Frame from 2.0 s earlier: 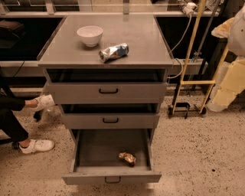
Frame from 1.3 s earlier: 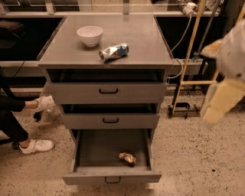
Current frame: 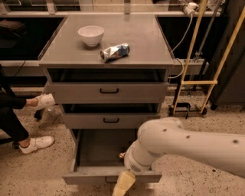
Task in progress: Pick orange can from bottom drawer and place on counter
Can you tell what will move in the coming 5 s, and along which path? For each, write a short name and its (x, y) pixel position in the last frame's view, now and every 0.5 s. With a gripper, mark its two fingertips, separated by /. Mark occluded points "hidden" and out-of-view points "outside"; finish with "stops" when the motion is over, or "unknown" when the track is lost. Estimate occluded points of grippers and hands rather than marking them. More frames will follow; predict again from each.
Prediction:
robot gripper: (116, 194)/(129, 154) (110, 194)/(124, 152) (106, 180)/(122, 144) (102, 157)/(122, 131) (102, 149)/(124, 126) (103, 149)/(125, 124) (104, 149)/(127, 123) (106, 151)/(129, 124) (108, 152)/(131, 125) (111, 153)/(133, 127) (114, 154)/(133, 129)

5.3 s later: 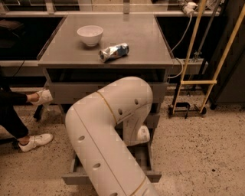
robot gripper: (116, 154)/(134, 130) (119, 155)/(137, 131) (129, 157)/(141, 135) (131, 160)/(140, 138) (132, 163)/(136, 144) (132, 162)/(134, 145) (131, 160)/(135, 145) (128, 162)/(133, 146) (128, 163)/(133, 146) stops

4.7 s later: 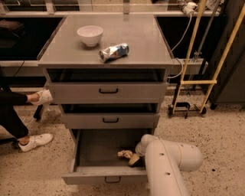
crushed orange can: (126, 154) (126, 154) (126, 154) (126, 154) (126, 151) (124, 145) (120, 137) (120, 139) hidden hidden hidden
robot gripper: (130, 165)/(134, 148) (127, 165)/(131, 148) (124, 167)/(128, 148) (125, 163)/(127, 149) (125, 158)/(127, 147) (123, 152)/(125, 142) (119, 145)/(121, 134) (119, 146)/(122, 135) (118, 146)/(121, 135) (117, 145)/(120, 134) (115, 144)/(119, 133)

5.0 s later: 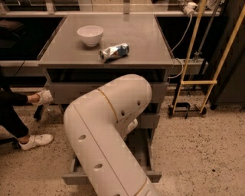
crushed orange can: hidden hidden hidden (131, 138) (145, 139) hidden hidden hidden hidden hidden hidden
robot gripper: (115, 144)/(119, 133) (118, 144)/(123, 133) (120, 144)/(126, 134) (126, 144)/(133, 134) (140, 145)/(147, 135) (147, 145)/(154, 134) (147, 139)/(154, 129) (147, 136)/(154, 126) (145, 133)/(152, 123) (140, 130)/(147, 121) (134, 128)/(141, 118)

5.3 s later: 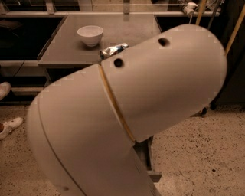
crushed orange can: hidden hidden hidden (135, 109) (136, 88) (151, 84) (164, 67) (171, 51) (169, 49) (158, 44) (147, 39)
robot gripper: (130, 126)/(138, 116) (132, 123)/(140, 114) (133, 122)/(140, 112) (130, 115)/(138, 105) (130, 95)/(139, 85) (144, 91)/(154, 80) (156, 75)/(166, 64) (163, 59)/(172, 48) (161, 57)/(170, 46) (150, 52)/(158, 41) (140, 47)/(147, 36)

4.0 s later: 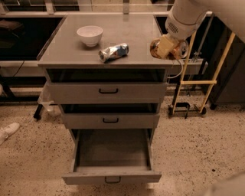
crushed orange can: (169, 49) (158, 44) (147, 39) (136, 39) (125, 48) (118, 54) (123, 55) (133, 56) (136, 57) stops
robot gripper: (161, 57)/(170, 46) (150, 52)/(158, 41) (140, 47)/(147, 36) (129, 46)/(136, 35) (120, 54)/(126, 44) (114, 60)/(119, 49) (120, 61)/(124, 50) (129, 61)/(134, 51) (132, 62)/(137, 51) stops

